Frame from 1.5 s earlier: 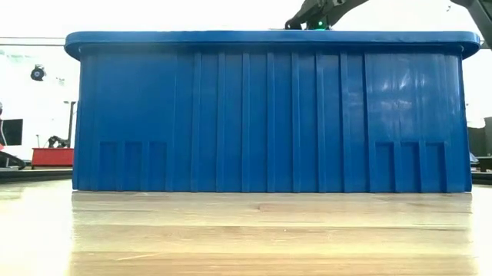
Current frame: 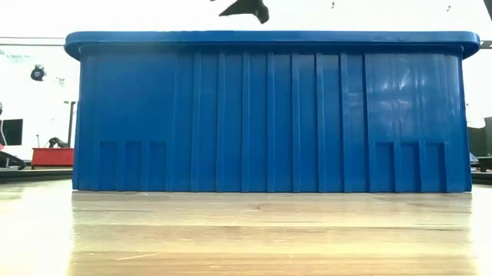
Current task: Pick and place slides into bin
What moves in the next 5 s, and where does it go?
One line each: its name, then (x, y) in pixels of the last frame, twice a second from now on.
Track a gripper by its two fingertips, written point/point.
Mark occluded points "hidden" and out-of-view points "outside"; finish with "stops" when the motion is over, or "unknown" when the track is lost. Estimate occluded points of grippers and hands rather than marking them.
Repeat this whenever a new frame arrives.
left gripper: outside outside outside outside outside outside outside (204, 2)/(204, 2) (172, 6)/(172, 6) (149, 10)/(148, 19) (131, 14)/(127, 34)
right gripper: (219, 15)/(211, 1) outside (391, 37)/(396, 37) (386, 25)/(389, 21) (386, 30)/(389, 26) (387, 34)/(389, 30) (393, 34)/(396, 31) (396, 34)/(398, 31) (407, 38)/(409, 33) stops

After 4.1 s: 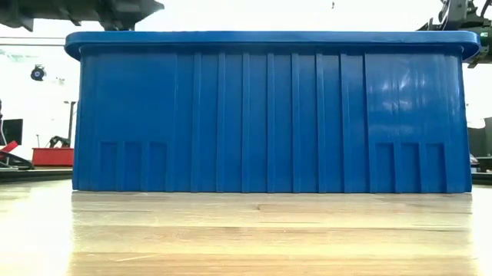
blue plastic bin: (272, 110) (272, 110) (272, 110) (268, 110) (261, 110) stops
left gripper: (164, 7)/(164, 7) (146, 11)/(144, 22) (128, 15)/(123, 38) (121, 16)/(115, 42) (122, 17)/(115, 39) stops
right gripper: (409, 39)/(412, 34) (407, 38)/(410, 32) (405, 36)/(408, 31) (406, 37)/(409, 30) (406, 38)/(409, 28) (399, 32)/(401, 25) (394, 30)/(394, 25) stops

